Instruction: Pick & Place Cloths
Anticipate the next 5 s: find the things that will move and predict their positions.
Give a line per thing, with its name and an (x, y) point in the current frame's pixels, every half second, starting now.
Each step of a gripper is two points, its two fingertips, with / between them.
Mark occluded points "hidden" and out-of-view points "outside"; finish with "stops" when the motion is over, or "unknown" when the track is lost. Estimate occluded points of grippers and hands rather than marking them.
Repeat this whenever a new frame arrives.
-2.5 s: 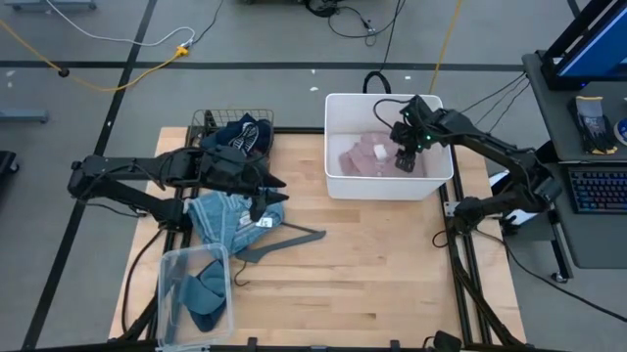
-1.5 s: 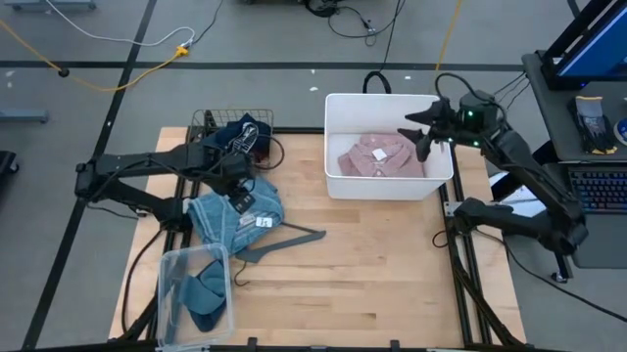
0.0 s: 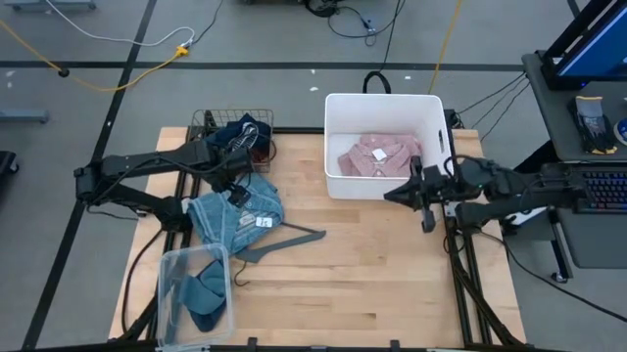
light blue denim garment: (235, 215) (235, 215) (236, 215) (238, 212) (241, 209) (248, 201) (272, 187) (307, 172) (335, 138) (368, 118) (390, 118)
robot's left gripper: (221, 185)/(236, 198) (216, 195)/(230, 207) (222, 204)/(235, 214) (230, 205)/(234, 208) (233, 200)/(233, 201) (246, 191)/(246, 191) (260, 178)/(261, 178) (285, 165)/(286, 166) (316, 135)/(316, 135) (332, 108)/(332, 108) (367, 106)/(368, 107)
robot's right gripper: (384, 196)/(384, 196) (382, 202)/(382, 202) (376, 204)/(376, 204) (376, 203)/(376, 203) (376, 203)/(376, 203) (376, 203)/(376, 203) (376, 206)/(376, 206) (392, 207)/(392, 207) (395, 211)/(395, 211) (390, 214)/(390, 214) (389, 215)/(389, 215)

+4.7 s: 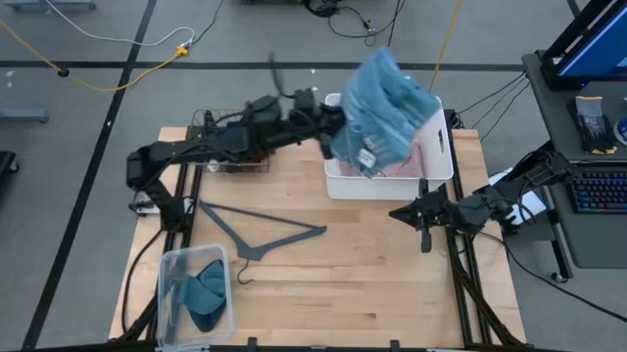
light blue denim garment: (382, 113) (389, 121) (383, 139) (379, 147) (378, 151) (378, 153) (374, 154) (369, 153) stops
robot's left gripper: (353, 108)/(354, 109) (371, 112)/(372, 112) (372, 131)/(372, 131) (369, 141)/(369, 142) (366, 146)/(367, 147) (366, 148)/(368, 151) (366, 146)/(370, 155) (356, 113)/(361, 127) (303, 133)/(304, 139) (276, 171)/(276, 172) (259, 187)/(259, 187)
robot's right gripper: (389, 214)/(389, 214) (390, 215)/(390, 215) (390, 214)/(390, 214) (390, 214)/(390, 214) (390, 212)/(390, 212) (390, 212)/(390, 212) (390, 211)/(390, 211) (390, 212)/(390, 212) (395, 217)/(395, 217) (397, 226)/(397, 226) (396, 233)/(396, 233)

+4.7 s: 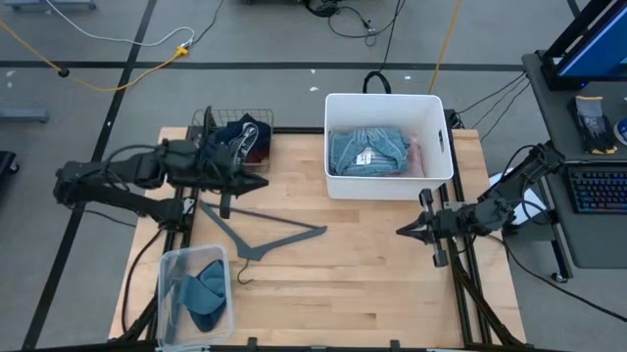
robot's left gripper: (269, 181)/(269, 181) (251, 190)/(251, 190) (238, 195)/(238, 196) (237, 196)/(237, 197) (228, 195)/(228, 196) (241, 206)/(241, 207) stops
robot's right gripper: (397, 233)/(397, 233) (398, 228)/(398, 228) (408, 248)/(408, 248) (411, 246)/(411, 246) (411, 235)/(411, 235) stops

